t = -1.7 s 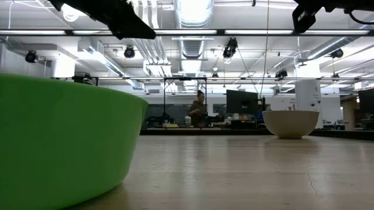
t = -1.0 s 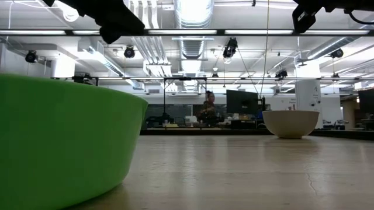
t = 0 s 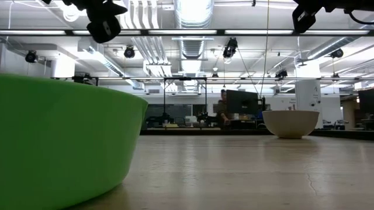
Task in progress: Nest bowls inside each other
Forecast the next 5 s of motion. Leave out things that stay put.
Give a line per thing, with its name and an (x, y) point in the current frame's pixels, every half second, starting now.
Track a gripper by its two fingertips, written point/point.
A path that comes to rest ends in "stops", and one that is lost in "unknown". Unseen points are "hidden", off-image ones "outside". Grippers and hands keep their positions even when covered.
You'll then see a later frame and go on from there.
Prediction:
robot's left gripper: (125, 12)/outside (124, 4)/outside (123, 11)/outside (110, 18)/(104, 2) (74, 48)/(66, 30) (85, 27)/(79, 5) (72, 55)/(71, 39) (35, 48)/(30, 27) (57, 46)/(52, 26) (71, 55)/(64, 35) (87, 57)/(84, 36)

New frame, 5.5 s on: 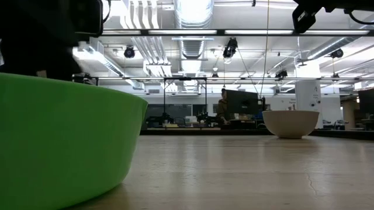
green plastic bowl: (65, 140) (65, 140) (65, 140) (65, 140) (64, 141) (65, 141) (66, 140) (66, 140) (66, 140) (62, 125) (53, 80)
robot's left gripper: (73, 64)/(71, 40) (37, 97)/(32, 77) (28, 110)/(23, 92) (25, 113)/(19, 95) (19, 123)/(13, 106) (17, 117)/(11, 98) (14, 117)/(9, 97) (17, 117)/(12, 97) (17, 117)/(12, 97) (11, 119)/(8, 108) (23, 115)/(23, 115)

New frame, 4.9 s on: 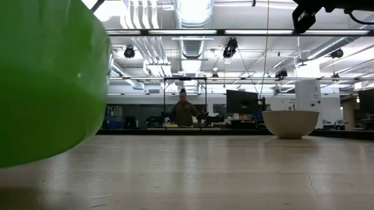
green plastic bowl: (49, 80) (67, 80) (121, 65) (175, 55) (201, 51) (208, 55) (201, 75) (203, 96) (208, 106) (209, 112) (211, 119)
robot's left gripper: (15, 115)/(14, 114) (63, 113)/(63, 113) (119, 87)/(119, 87) (166, 72)/(166, 72) (191, 61)/(191, 61) (193, 67)/(193, 67) (184, 79)/(184, 79) (191, 97)/(191, 97) (191, 111)/(191, 111) (194, 116)/(195, 116) (193, 117)/(194, 117)

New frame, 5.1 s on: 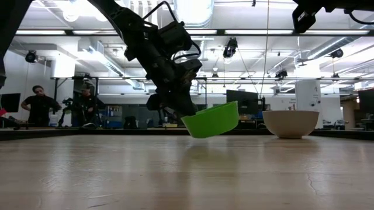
green plastic bowl: (211, 120) (210, 121) (210, 121) (211, 120) (211, 120) (211, 120) (211, 121) (210, 121) (212, 127) (215, 131) (215, 131)
robot's left gripper: (193, 117)/(194, 116) (193, 117)/(194, 116) (193, 117)/(194, 116) (193, 117)/(194, 116) (193, 116)/(194, 116) (193, 117)/(194, 116) (192, 117)/(192, 117) (192, 117)/(192, 117) (192, 118)/(194, 116) (195, 115)/(197, 113) (198, 79)/(200, 77)

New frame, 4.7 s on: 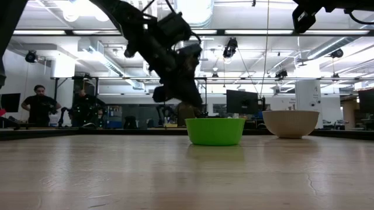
robot's left gripper: (198, 105)/(200, 103) (196, 72)/(197, 70) (174, 60)/(174, 58) (142, 56)/(142, 54) (129, 54)/(128, 52) (122, 53)/(121, 51) (122, 49)/(121, 47) stops
robot's right gripper: outside outside outside outside outside outside outside outside outside outside (232, 33)/(233, 38)

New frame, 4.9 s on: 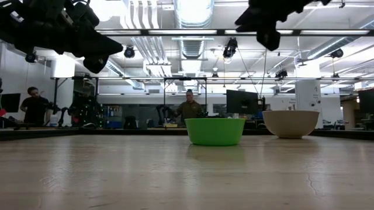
green plastic bowl: (215, 131) (215, 131) (215, 131) (215, 131) (215, 131) (215, 131) (217, 131) (217, 128) (219, 121) (230, 105) (243, 86)
robot's right gripper: (236, 25)/(236, 30) (229, 62)/(232, 67) (228, 89)/(233, 95) (225, 106)/(231, 111) (230, 114)/(236, 119) (234, 116)/(240, 122) (239, 121)/(243, 126) (233, 120)/(237, 125) (233, 131)/(234, 133) (230, 120)/(230, 120) (242, 87)/(242, 87)

